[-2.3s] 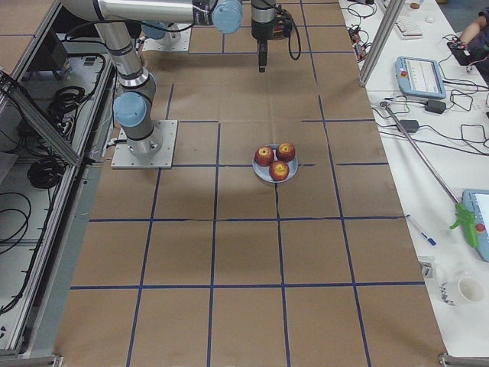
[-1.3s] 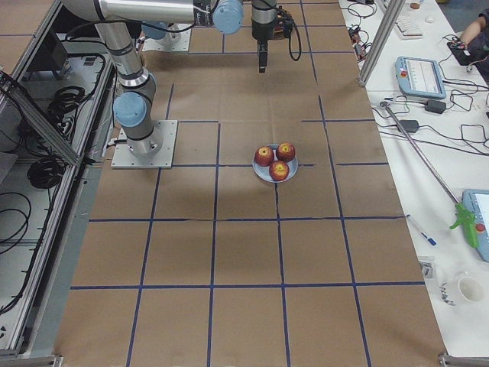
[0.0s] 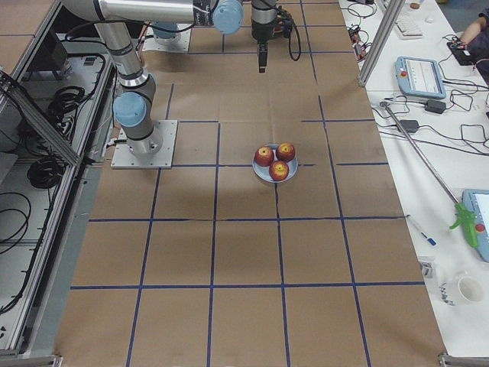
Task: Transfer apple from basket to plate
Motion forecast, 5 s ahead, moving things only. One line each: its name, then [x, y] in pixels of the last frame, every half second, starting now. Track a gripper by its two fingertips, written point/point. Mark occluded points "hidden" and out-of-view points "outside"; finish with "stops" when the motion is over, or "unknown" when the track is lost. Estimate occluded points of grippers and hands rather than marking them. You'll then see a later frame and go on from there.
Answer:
red-yellow apple: hidden hidden hidden hidden hidden hidden hidden [273, 68] [274, 72] [276, 78] [277, 78]
robot's left gripper: outside/[267, 9] [278, 11]/[274, 19] [279, 14]/[275, 23] [279, 19]/[275, 27] [280, 24]/[277, 31] [279, 18]/[277, 23] [278, 31]/[276, 37] [275, 60]/[274, 66] [277, 75]/[276, 81] [278, 76]/[275, 83] [282, 61]/[279, 72]

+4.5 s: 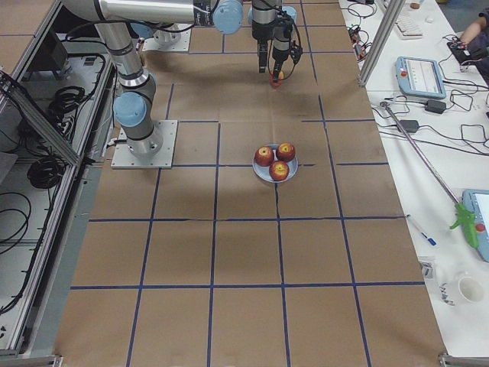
robot's left gripper: [278, 75]/[275, 83] [282, 59]/[279, 70] [272, 10]/[270, 21] outside/[258, 7] outside/[256, 6] outside/[254, 9] outside/[254, 5] outside/[253, 1] stops
robot's right gripper: [262, 58]/[262, 73] [262, 58]/[262, 73] [262, 58]/[262, 73] [262, 58]/[262, 73] [266, 54]/[267, 68] [272, 52]/[273, 65] [272, 56]/[272, 69] [273, 60]/[274, 72] [275, 69]/[275, 81] [273, 75]/[274, 86] [275, 76]/[276, 83]

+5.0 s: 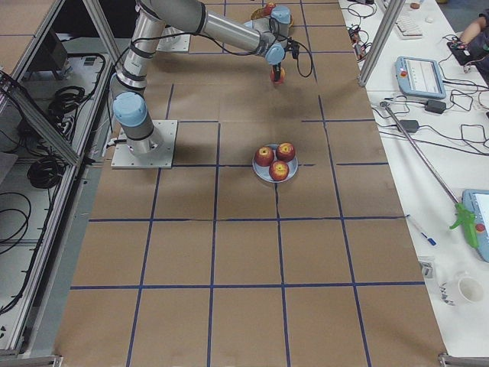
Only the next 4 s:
red-yellow apple: [277, 76] [280, 85] [283, 94] [276, 130] [277, 146] [278, 150] stops
robot's right gripper: [275, 77]/[276, 84] [280, 69]/[281, 76] [280, 95]/[282, 103] [273, 131]/[275, 141] [274, 146]/[277, 156] [274, 150]/[278, 160] [274, 140]/[281, 157] [276, 103]/[283, 121] [262, 64]/[265, 81]

